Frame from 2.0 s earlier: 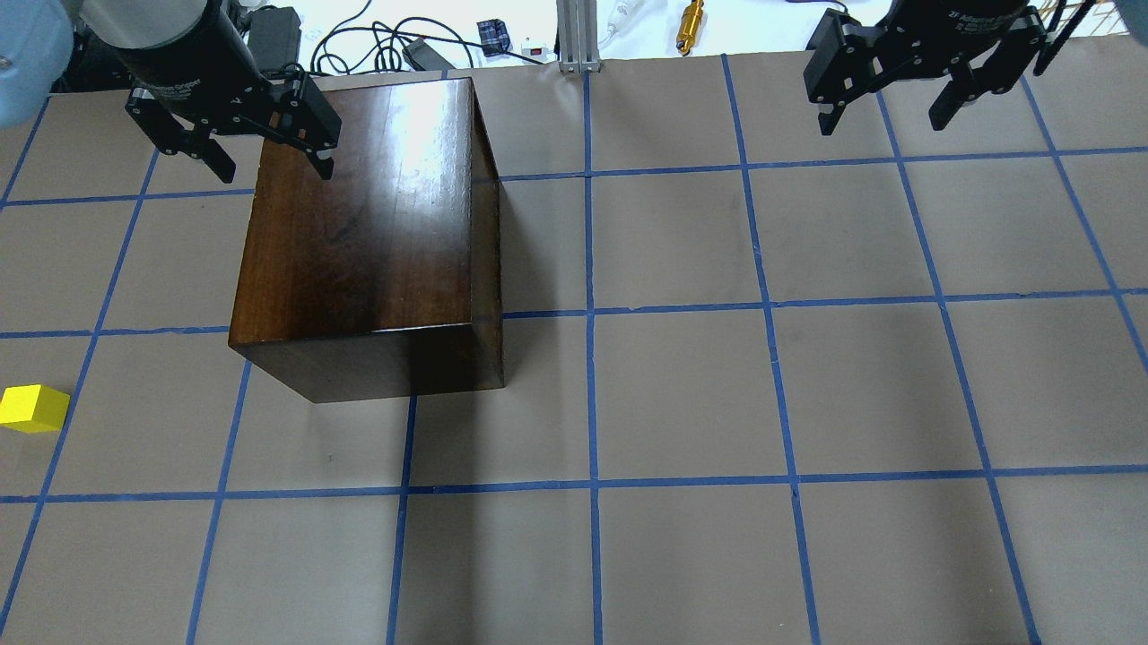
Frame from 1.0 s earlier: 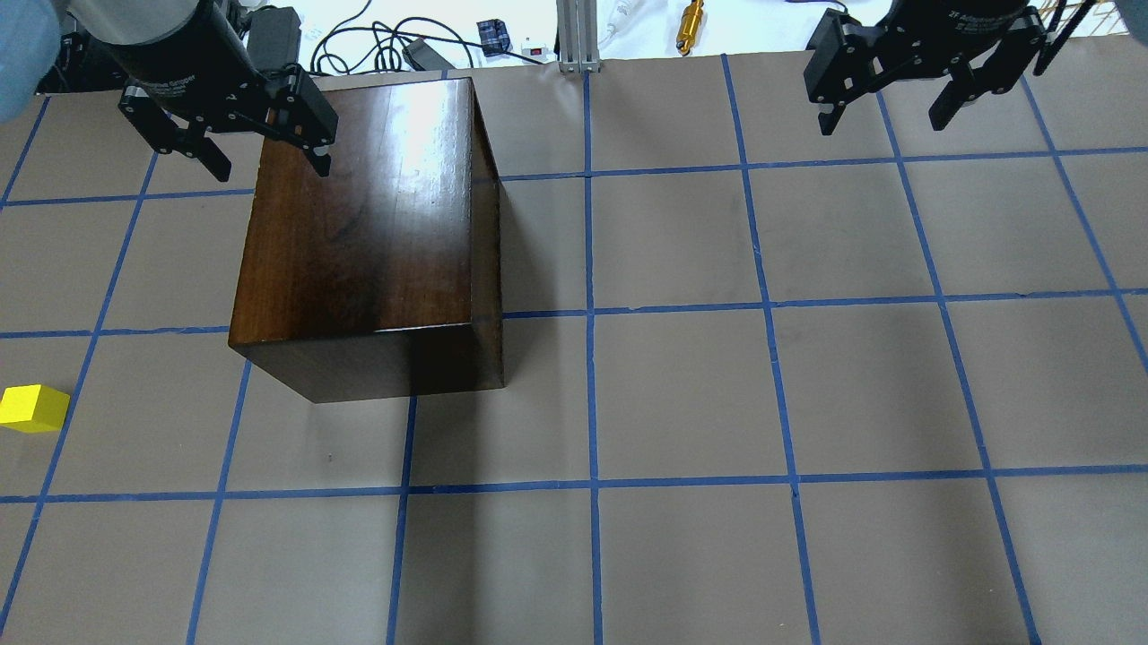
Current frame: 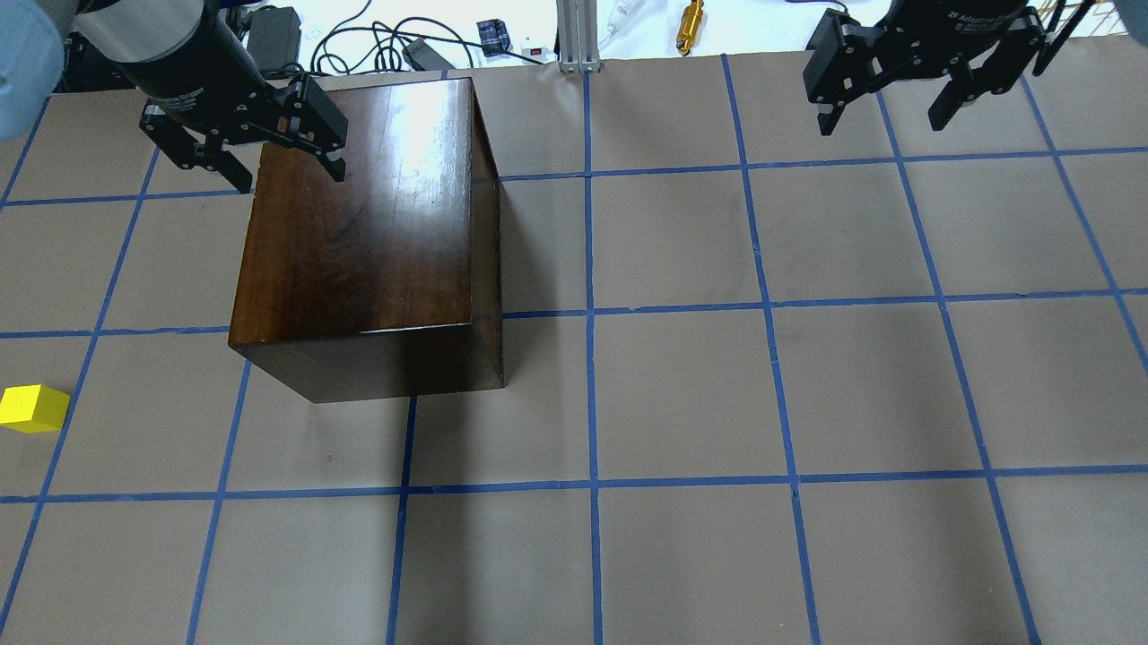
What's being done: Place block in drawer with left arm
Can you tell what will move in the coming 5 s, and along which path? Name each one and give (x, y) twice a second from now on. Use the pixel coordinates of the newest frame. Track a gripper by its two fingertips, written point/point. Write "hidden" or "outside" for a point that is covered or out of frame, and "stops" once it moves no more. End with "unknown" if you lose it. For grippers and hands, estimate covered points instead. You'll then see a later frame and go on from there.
robot's left gripper: (254, 185)/(340, 174) (130, 190)/(209, 174) (96, 215)/(163, 194) (140, 228)/(198, 212) (165, 247)/(220, 228) (178, 253)/(230, 235) (192, 250)/(241, 230) (202, 251)/(249, 230) (209, 253)/(255, 232) (216, 254)/(261, 233) (222, 258)/(266, 237)

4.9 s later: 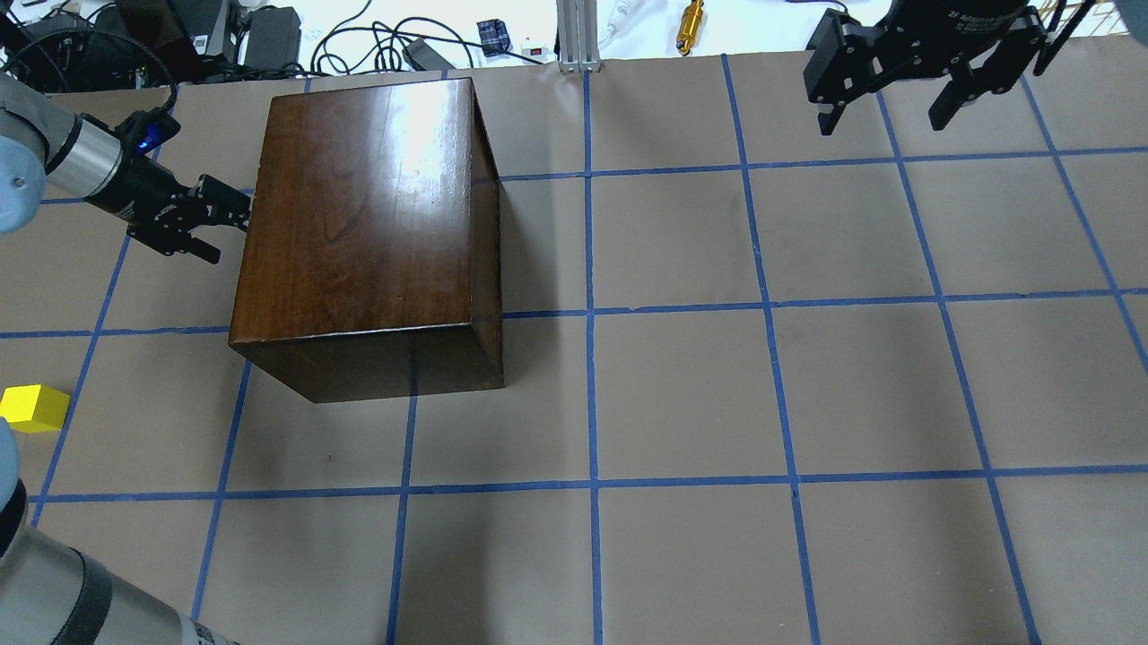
wooden drawer with pale interior: hidden hidden hidden hidden hidden (307, 242) (293, 244) (280, 245) (267, 246) (255, 247) (243, 249)
robot's left gripper: (221, 257)/(265, 236) (225, 261)/(269, 240) (223, 261)/(268, 241) (209, 264)/(256, 246) (197, 264)/(245, 246) (182, 268)/(233, 252) (160, 276)/(211, 257) (147, 275)/(199, 256) (134, 275)/(186, 256) (121, 277)/(173, 259) (106, 272)/(159, 254)

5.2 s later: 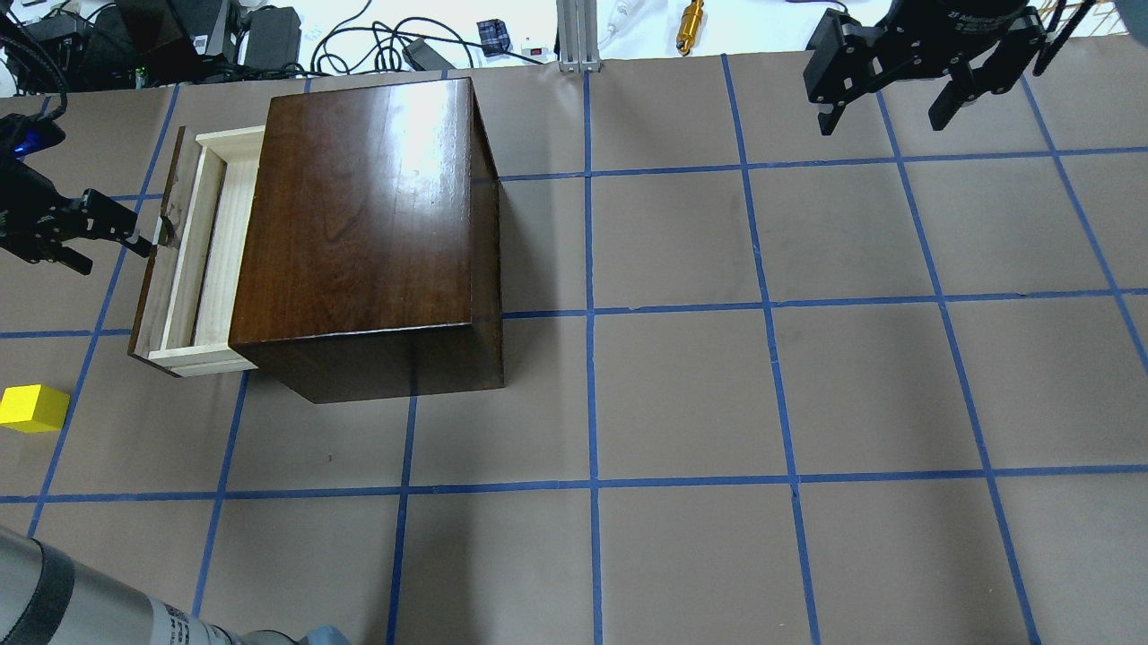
robot's left gripper: (93, 268)/(148, 252) (42, 270)/(98, 264) outside/(22, 314) outside/(3, 366) (3, 337)/(9, 394) (0, 364)/outside (13, 371)/(5, 431) (23, 378)/(13, 438) (33, 386)/(23, 445) stops

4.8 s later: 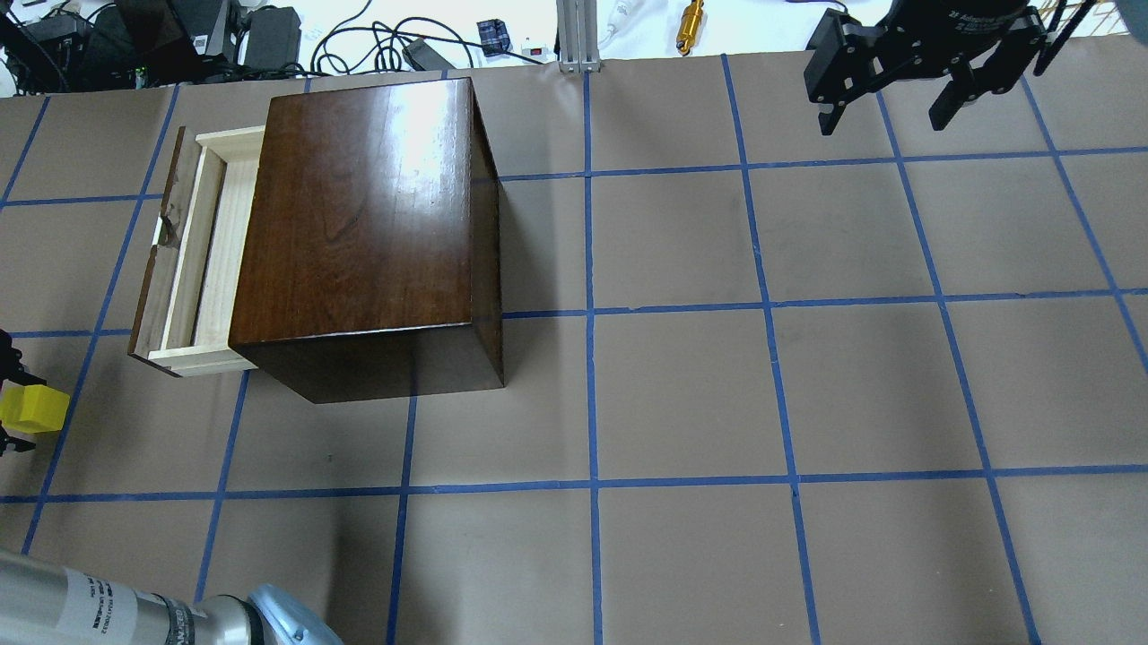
yellow block: (32, 408) (32, 408) (34, 408) (30, 405) (25, 402) (10, 375) (0, 298) (39, 219) (108, 182) (155, 184) (184, 195)
robot's left gripper: (38, 388)/(27, 446) (41, 389)/(30, 444) (45, 392)/(34, 439) (46, 398)/(39, 432) (43, 396)/(35, 430) (7, 368)/outside outside (47, 200)/(28, 239) (128, 174)/(115, 212) (163, 173)/(154, 209) (202, 181)/(195, 214)

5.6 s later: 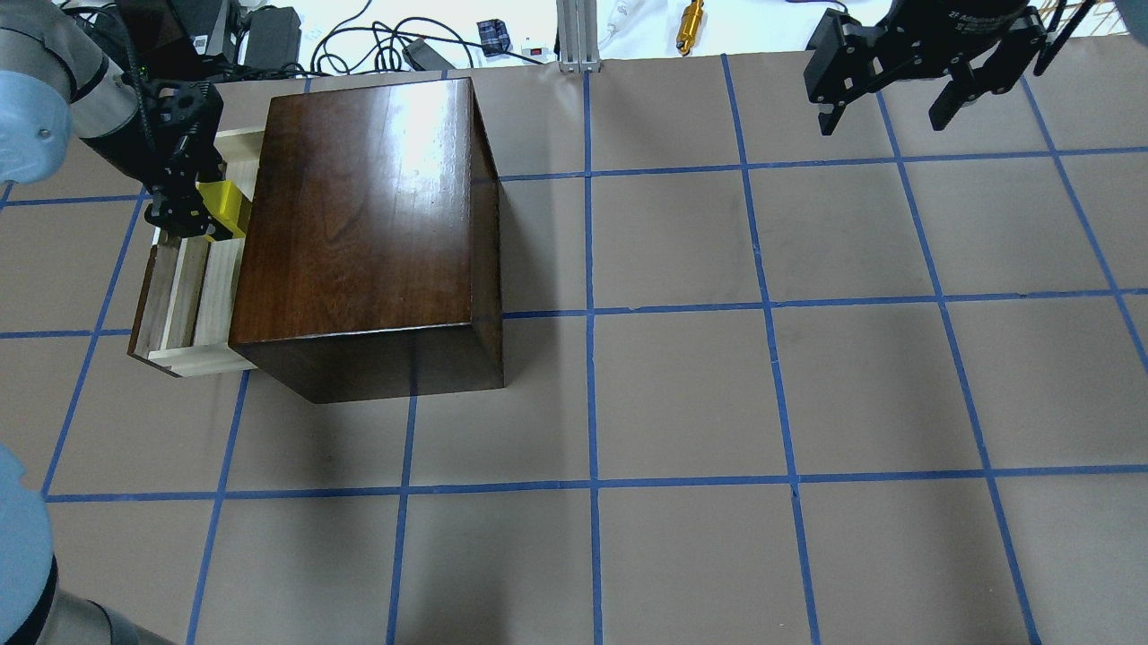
yellow block: (221, 208) (222, 211) (222, 218) (224, 225) (226, 236) stops
robot's left gripper: (232, 205)/(225, 237) (233, 206)/(226, 239) (233, 214)/(226, 247) (236, 221)/(230, 253) (234, 212)/(224, 258) (206, 181)/(203, 229) (172, 144)/(196, 191) (209, 137)/(259, 178) (239, 151)/(312, 177) (272, 162)/(358, 161) (274, 179)/(363, 165)

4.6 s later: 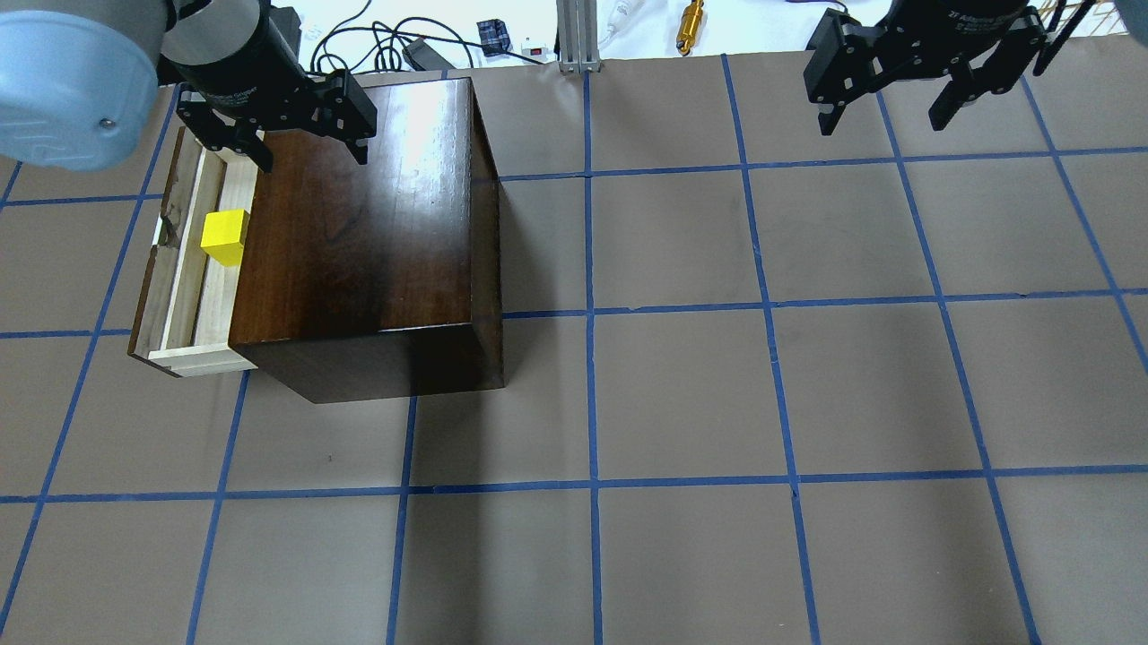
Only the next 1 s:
robot's left gripper: (274, 164)/(361, 159) (275, 183)/(364, 168) (281, 191)/(369, 175)

